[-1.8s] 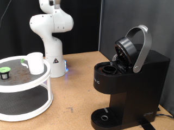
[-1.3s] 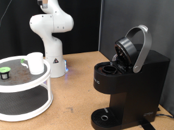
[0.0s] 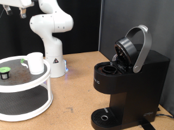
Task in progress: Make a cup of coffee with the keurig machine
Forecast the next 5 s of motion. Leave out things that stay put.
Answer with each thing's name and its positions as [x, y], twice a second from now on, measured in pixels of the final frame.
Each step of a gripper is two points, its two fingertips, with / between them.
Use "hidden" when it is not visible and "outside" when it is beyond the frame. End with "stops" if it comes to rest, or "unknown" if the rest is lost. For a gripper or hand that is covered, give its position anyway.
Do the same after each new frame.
green-lidded coffee pod: [5, 73] [5, 73] [5, 73] [5, 73] [5, 73] [5, 73] [5, 73] [5, 72] [6, 67] [7, 62] [20, 58]
robot gripper: [24, 18]/[10, 14] [18, 23]/[3, 22] [14, 34]/[0, 33] [11, 45]/[0, 44] [8, 57]/[0, 57] [9, 67]/[0, 66] [10, 71]/[0, 70] [10, 73]/[0, 72] [11, 67]/[2, 67] [11, 62]/[3, 61] [21, 57]/[18, 56]

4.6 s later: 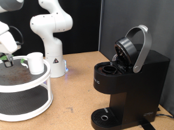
green-lidded coffee pod: [7, 61] [24, 57] [40, 53] [57, 45] [68, 42] [87, 32] [96, 26] [105, 22] [105, 37] [105, 50] [107, 59]
robot gripper: [11, 60]/[4, 60] [23, 57]/[22, 55] [36, 53]/[40, 50] [52, 46]/[57, 42] [63, 43]/[68, 39] [85, 33]/[87, 30] [95, 27]/[95, 24] [105, 24]/[104, 20] [104, 39]/[104, 35] [105, 53]/[105, 48] [107, 62]/[107, 57]

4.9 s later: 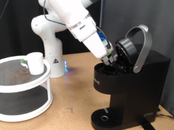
green-lidded coffee pod: [107, 58] [108, 64] [109, 66] [111, 68] [110, 70] stops
robot gripper: [107, 61]/[107, 56] [107, 67]/[108, 62] [110, 69]/[110, 64] [112, 72]/[112, 66] [115, 66]/[112, 58] [115, 56]/[112, 50] [117, 36]/[113, 32] [124, 22]/[118, 19] [141, 13]/[131, 11] [153, 13]/[140, 11] [164, 13]/[149, 11]

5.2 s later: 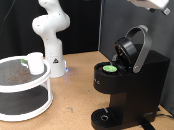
black Keurig lid with silver handle: [132, 49] [132, 49] [131, 49] [130, 49] [127, 50] [122, 53] [118, 58] [117, 64] stops
robot gripper: [168, 13]/[153, 11] [169, 18]/[155, 16] [159, 22]/[148, 19] [150, 26]/[142, 22] [139, 28]/[132, 25] [125, 32]/[120, 28] [113, 40]/[110, 36] [104, 56]/[103, 50] [105, 58]/[104, 53] [114, 42]/[111, 38] [106, 36]/[104, 32]

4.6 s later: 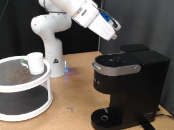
robot gripper: [116, 38]/[113, 34] [104, 36]/[102, 32] [92, 33]/[91, 30] [79, 30]/[79, 27] [63, 26]/[63, 24] [53, 25]/[53, 22] [39, 24]/[40, 22] [27, 27]/[28, 25] [18, 32]/[18, 30] [16, 44]/[17, 40] [16, 54]/[17, 48]

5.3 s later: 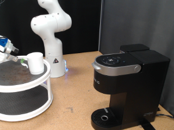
white mug with green-taped handle: [34, 63] [34, 63] [34, 63] [35, 61] [35, 59] [37, 53] [39, 45] [50, 50] [60, 58] [63, 65] [66, 69]
robot gripper: [17, 60]/[18, 51] [20, 62]/[21, 53] [23, 65]/[23, 56] [24, 62]/[24, 55] [25, 59]/[25, 55] [27, 52]/[27, 49] [29, 42]/[29, 40] [39, 47]/[40, 44] [49, 53]/[51, 50] [52, 59]/[54, 56] [55, 64]/[57, 60]

